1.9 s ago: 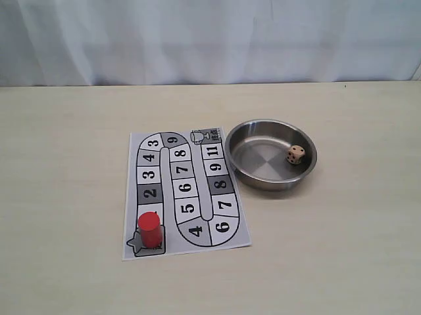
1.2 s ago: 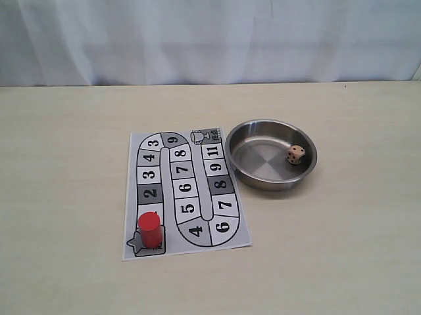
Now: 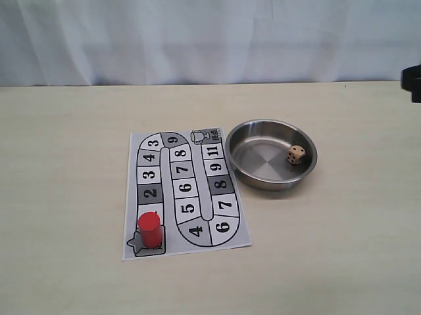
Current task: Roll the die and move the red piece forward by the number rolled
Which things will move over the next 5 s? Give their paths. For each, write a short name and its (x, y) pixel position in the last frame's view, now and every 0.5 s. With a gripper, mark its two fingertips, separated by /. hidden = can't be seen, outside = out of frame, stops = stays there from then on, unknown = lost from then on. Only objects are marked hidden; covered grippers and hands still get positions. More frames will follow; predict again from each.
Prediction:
robot's right gripper: (405, 75)/outside (324, 109)/(351, 98) (297, 127)/(318, 109) (282, 146)/(298, 126) (275, 156)/(295, 141) (281, 157)/(303, 142) (279, 162)/(300, 147) (271, 160)/(293, 147) (273, 160)/(290, 142) (280, 165)/(285, 140) (292, 165)/(291, 139)

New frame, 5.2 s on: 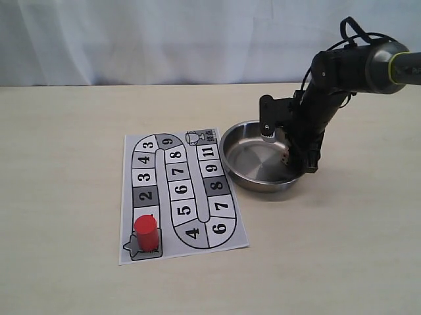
wooden die: (290, 156) hidden (285, 153) (281, 136) (293, 147) (321, 162) (387, 185) (323, 192) (257, 204) (223, 207) (223, 207)
robot's right gripper: (293, 165)/(290, 139) (293, 169)/(290, 150) (277, 162)/(280, 145) (270, 137)/(287, 128) (270, 142)/(291, 140) (304, 164)/(327, 159) (385, 184)/(412, 175) (315, 184)/(340, 179) (294, 191)/(343, 180) (322, 201)/(327, 200) (276, 211)/(278, 210)

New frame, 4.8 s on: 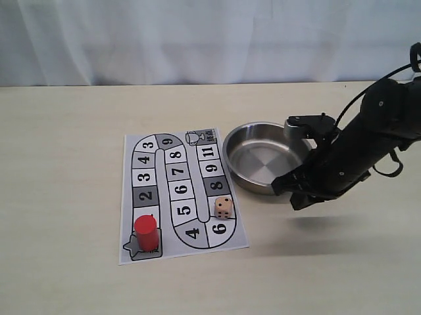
robot's right gripper: (296, 204)/(298, 204) (252, 213)/(254, 213) (241, 226)/(243, 225) (240, 221)/(242, 220) (238, 217)/(240, 216) (239, 225)/(241, 224) (238, 225)/(240, 223) (219, 231)/(244, 217) (148, 252)/(182, 222) (117, 228)/(153, 199) (122, 234)/(155, 204)

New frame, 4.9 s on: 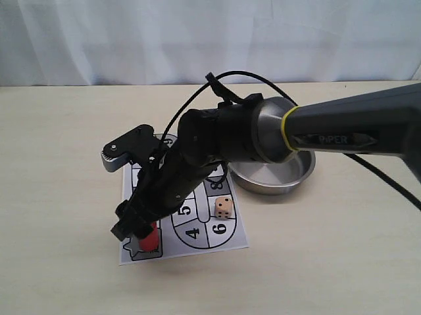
red cylindrical game piece: (147, 233) (147, 233) (149, 232) (146, 225) (144, 217) (141, 206) (139, 182) (139, 168) (143, 179) (144, 180) hidden
robot's right gripper: (122, 232)/(155, 203) (125, 244)/(154, 214) (132, 238)/(150, 220) (131, 235)/(149, 217) (116, 210)/(134, 192) (126, 217)/(142, 200) (127, 178)/(144, 163) (125, 172)/(143, 158) (130, 185)/(147, 171) (130, 182)/(147, 168) (129, 191)/(147, 177)

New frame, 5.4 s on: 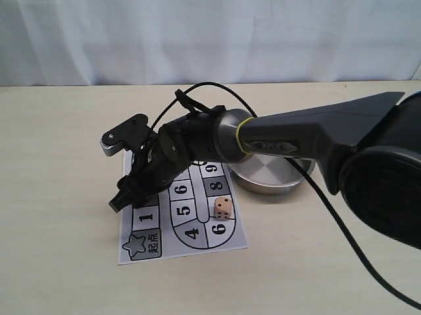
robot's right gripper: (126, 199)/(152, 178) (122, 181)/(151, 160) (186, 141)/(188, 140) (265, 132)/(267, 132) (315, 135)/(317, 135) (333, 143)/(335, 142) (357, 142)/(359, 141) outside outside outside outside

